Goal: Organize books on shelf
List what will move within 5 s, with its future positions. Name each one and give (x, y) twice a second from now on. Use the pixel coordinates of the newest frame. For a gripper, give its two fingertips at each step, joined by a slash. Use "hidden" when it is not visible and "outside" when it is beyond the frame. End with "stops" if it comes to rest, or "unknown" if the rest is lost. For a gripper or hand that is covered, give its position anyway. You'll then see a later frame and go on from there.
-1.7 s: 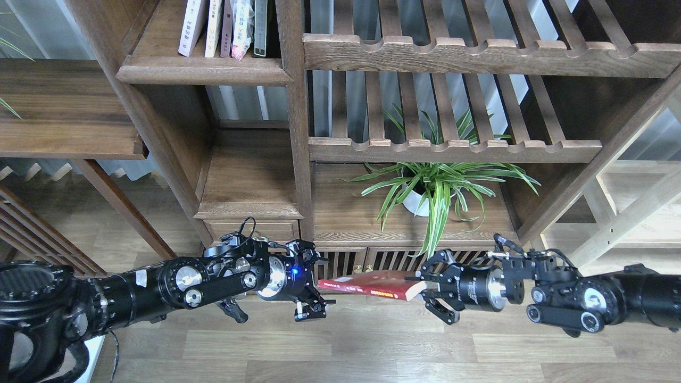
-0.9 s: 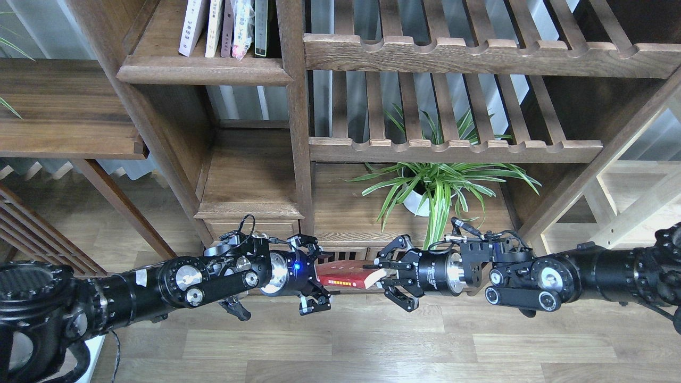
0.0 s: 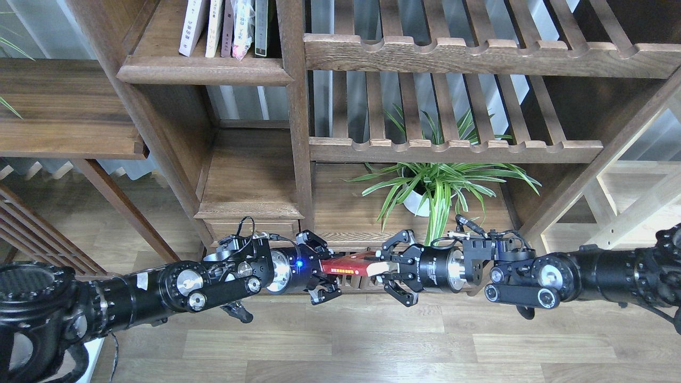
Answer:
red book: (345, 265) (362, 264) (347, 220) (325, 165) (282, 103) (178, 37) (100, 10) (104, 5) (137, 10) (150, 16) (158, 19)
robot's left gripper: (337, 261)/(337, 261) (338, 265)/(338, 265) (370, 234)/(370, 234) (336, 150)/(336, 150) (266, 102)/(266, 102) (179, 20)/(179, 20) outside outside outside outside outside
robot's right gripper: (358, 252)/(378, 247) (410, 223)/(436, 225) (526, 197)/(554, 210) (536, 199)/(564, 214) (533, 207)/(562, 220) (528, 207)/(558, 220) (524, 210)/(553, 223) (524, 210)/(553, 223) (525, 212)/(554, 225) (525, 215)/(554, 228) (521, 216)/(549, 229)

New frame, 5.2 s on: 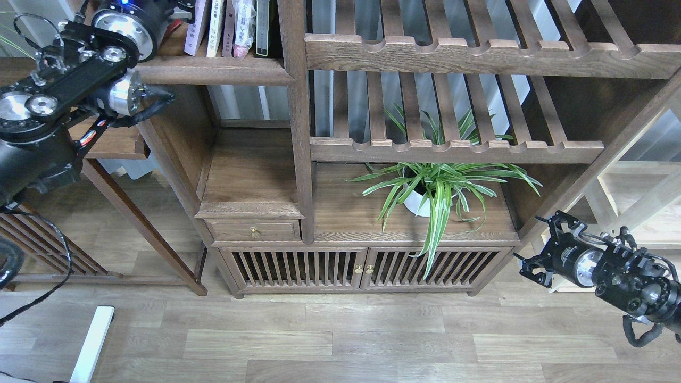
red book: (165, 21) (172, 23) (168, 23) (165, 25) (167, 24) (172, 18) (180, 24) (181, 26) (179, 26) (177, 26) (169, 26)
robot's left gripper: outside outside outside outside outside outside outside outside outside outside outside/(170, 14)

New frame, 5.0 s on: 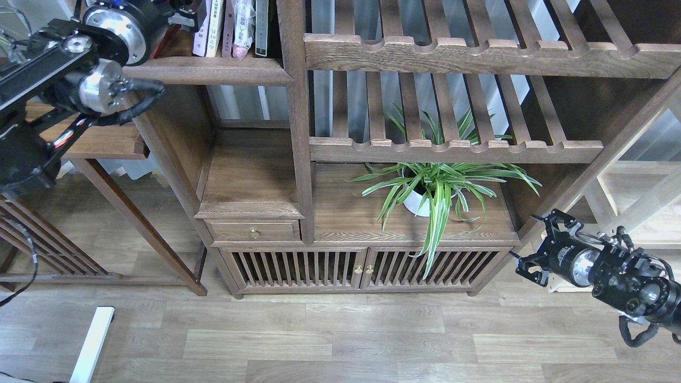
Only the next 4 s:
robot's left gripper: outside/(170, 15) (165, 11)/(168, 56) (188, 136)/(185, 173) (169, 260)/(165, 296) (147, 360)/outside outside outside outside outside
robot's right gripper: (517, 215)/(545, 227) (516, 215)/(545, 228) (523, 226)/(552, 239) (543, 254)/(574, 269) (580, 294)/(613, 316) (622, 332)/(652, 365) (589, 373)/outside outside outside

